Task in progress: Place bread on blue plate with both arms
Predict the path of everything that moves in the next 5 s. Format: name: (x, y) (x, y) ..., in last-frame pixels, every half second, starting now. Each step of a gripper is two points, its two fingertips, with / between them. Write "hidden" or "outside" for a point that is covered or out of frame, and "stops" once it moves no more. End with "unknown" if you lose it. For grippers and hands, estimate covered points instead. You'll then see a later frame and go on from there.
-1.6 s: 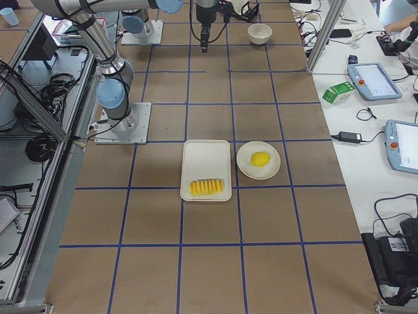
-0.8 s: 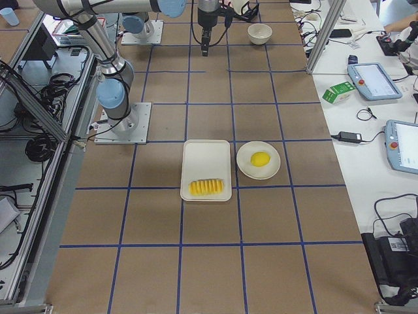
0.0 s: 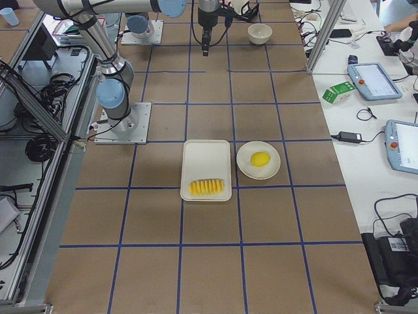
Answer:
left gripper (near arm): (205, 56)/(205, 52) (207, 60)/(207, 56) (208, 64)/(208, 60) (210, 68)/(210, 64) (211, 104)/(212, 99) (213, 144)/(215, 138) (213, 164)/(215, 157) (213, 182)/(214, 175) (214, 191)/(215, 184) stops

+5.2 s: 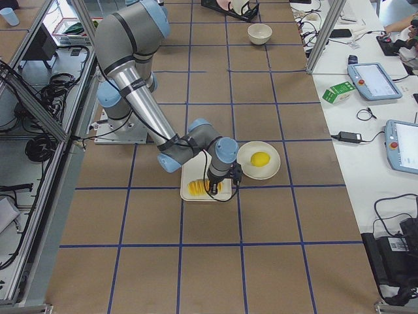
ridged yellow bread: (205, 187) (204, 179) (205, 166) (213, 138) (217, 116) (219, 98) (222, 84) (224, 75) (227, 67) (228, 64) (229, 64)
blue plate: hidden hidden hidden hidden hidden hidden (235, 50) (233, 58) (231, 65) (230, 69) (230, 69)
left gripper (near arm): (213, 192)/(214, 186) (212, 184)/(213, 178) (214, 169)/(214, 163) (220, 140)/(221, 134) (224, 117)/(224, 112) (225, 99)/(226, 95) (227, 85)/(228, 80) (229, 77)/(230, 73) (231, 69)/(232, 65) stops

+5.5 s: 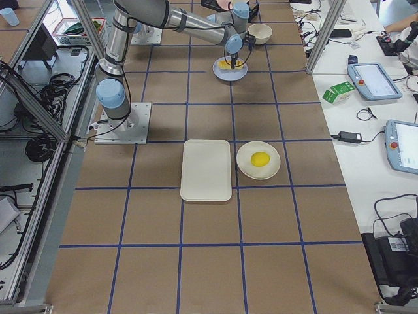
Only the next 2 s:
left gripper (near arm): (233, 68)/(234, 63) (236, 70)/(236, 65) (238, 72)/(239, 67) (232, 64)/(233, 59) (223, 52)/(223, 47)

